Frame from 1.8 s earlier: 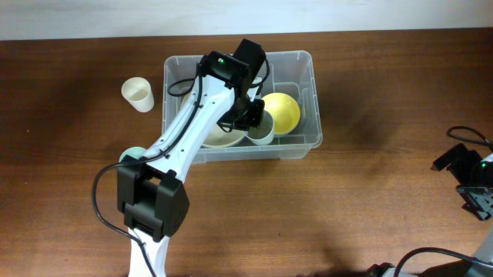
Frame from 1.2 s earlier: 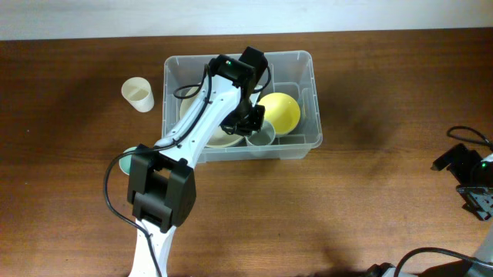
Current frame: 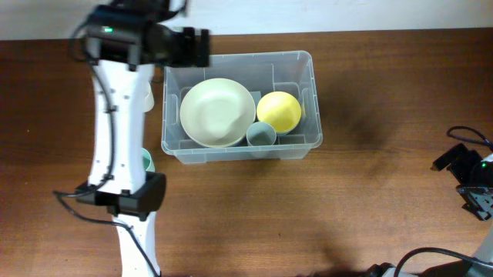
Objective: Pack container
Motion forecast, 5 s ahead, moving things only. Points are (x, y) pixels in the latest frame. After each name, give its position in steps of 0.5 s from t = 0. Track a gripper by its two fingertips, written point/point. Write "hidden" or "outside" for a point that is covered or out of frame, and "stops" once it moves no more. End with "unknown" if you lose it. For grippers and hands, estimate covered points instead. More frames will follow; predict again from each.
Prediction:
cream cup: (138, 95) (138, 95) (138, 95) (139, 95) (139, 95) (141, 98) (92, 59) (173, 29) (260, 93) (257, 116) (262, 127)
robot's left gripper: (165, 58)/(210, 57) (86, 74)/(127, 58) (99, 92)/(133, 75) (108, 104)/(140, 85) (110, 112)/(141, 93) (124, 113)/(134, 107) (77, 68)/(77, 68) (165, 39)/(165, 39) (248, 97)/(248, 97) (241, 123)/(242, 123) (250, 126)/(251, 126)

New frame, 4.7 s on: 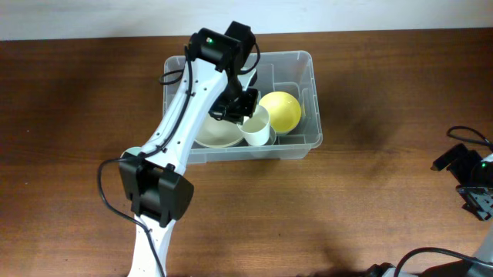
cream cup: (255, 125) (262, 127) (262, 130) (261, 134) stops
mint green cup: (137, 163) (137, 163) (137, 163) (137, 163) (137, 163) (137, 163) (137, 163) (137, 163) (137, 164) (138, 165) (108, 141)
robot's left gripper: (244, 124)/(244, 124) (251, 126)/(251, 126) (249, 122)/(252, 123) (220, 114)/(257, 122) (126, 94)/(173, 85) (60, 185)/(99, 150) (90, 182)/(125, 154) (109, 178)/(142, 155) (112, 184)/(144, 161) (122, 186)/(138, 174) (101, 165)/(101, 165)

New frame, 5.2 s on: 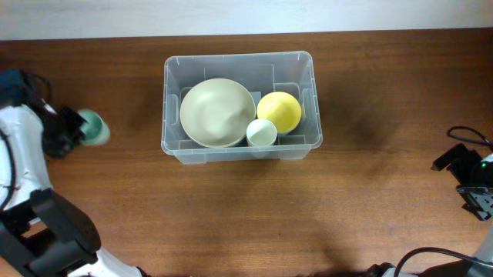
mint green cup: (92, 128) (178, 110) (248, 99) (253, 110) (258, 122) (262, 128) stops
robot's left gripper: (80, 136)/(80, 136) (149, 78)/(150, 78) (239, 112)/(240, 112) (246, 119)/(247, 119) (246, 127)/(246, 127) (252, 132)/(253, 132) (239, 133)/(261, 135) (192, 96)/(233, 92) (119, 125)/(171, 112) (86, 212)/(141, 192) (78, 217)/(137, 205)

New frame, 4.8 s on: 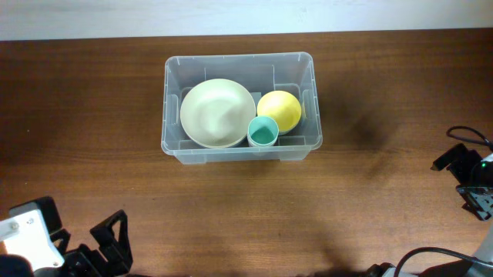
robot's left gripper: (76, 236)/(131, 217) (85, 167)/(142, 162) (114, 161)/(167, 171) (117, 167)/(171, 176) (121, 167)/(169, 172) (130, 174)/(173, 180) stops
robot's right gripper: (436, 168)/(463, 203) (436, 168)/(463, 203) (436, 168)/(463, 203) (436, 168)/(463, 203) (436, 168)/(463, 203) (436, 168)/(463, 203) (436, 168)/(463, 203) (436, 168)/(463, 203) (439, 162)/(467, 197) (374, 123)/(415, 130) (353, 159)/(398, 153)

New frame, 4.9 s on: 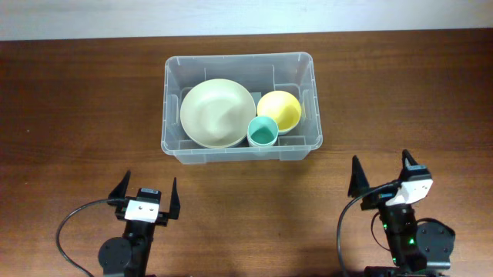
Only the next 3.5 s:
robot's right gripper: (355, 157)/(400, 152) (353, 160)/(401, 152) (349, 163)/(395, 156) (342, 172)/(383, 165) stops

